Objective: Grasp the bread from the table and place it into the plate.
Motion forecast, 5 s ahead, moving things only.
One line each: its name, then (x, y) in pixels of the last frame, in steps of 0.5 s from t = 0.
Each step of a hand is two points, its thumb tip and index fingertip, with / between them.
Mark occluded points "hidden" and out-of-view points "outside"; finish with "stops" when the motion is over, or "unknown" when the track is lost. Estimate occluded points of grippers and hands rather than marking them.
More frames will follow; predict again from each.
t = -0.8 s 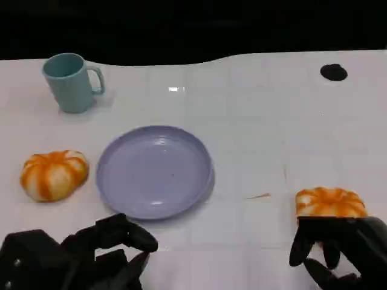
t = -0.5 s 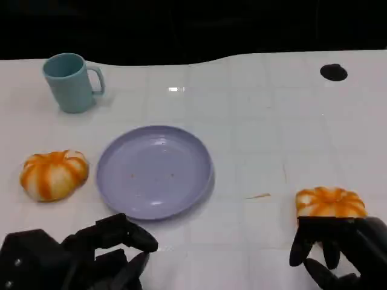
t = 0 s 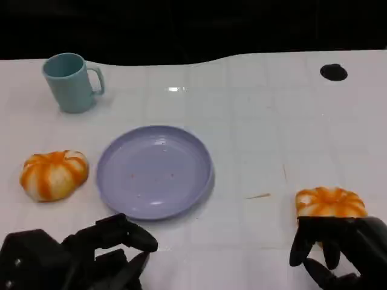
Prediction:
orange striped bread roll: (331, 216) (331, 216) (331, 216) (331, 216) (331, 216) (327, 210) (324, 199) (316, 185) (283, 176) (239, 170) (204, 163)
right robot hand: (305, 260)/(293, 263) (307, 252)/(288, 248) (320, 251)/(290, 212) (330, 255)/(293, 191) (332, 255)/(298, 192) (322, 238)/(298, 189) (311, 223)/(298, 184) (303, 211)/(292, 176) (272, 202)/(261, 169) (229, 196)/(217, 164) (194, 187)/(182, 158)

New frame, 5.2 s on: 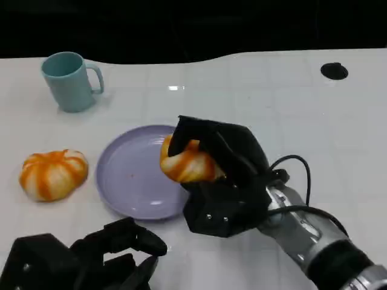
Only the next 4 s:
orange striped bread roll: (192, 159) (183, 162) (181, 168) (179, 173) stops
right robot hand: (183, 184)/(170, 155) (171, 180)/(157, 145) (173, 184)/(158, 137) (174, 188)/(159, 129) (197, 202)/(177, 136) (237, 221)/(215, 174) (282, 230)/(262, 218) (302, 244)/(284, 244) (317, 259)/(299, 266)

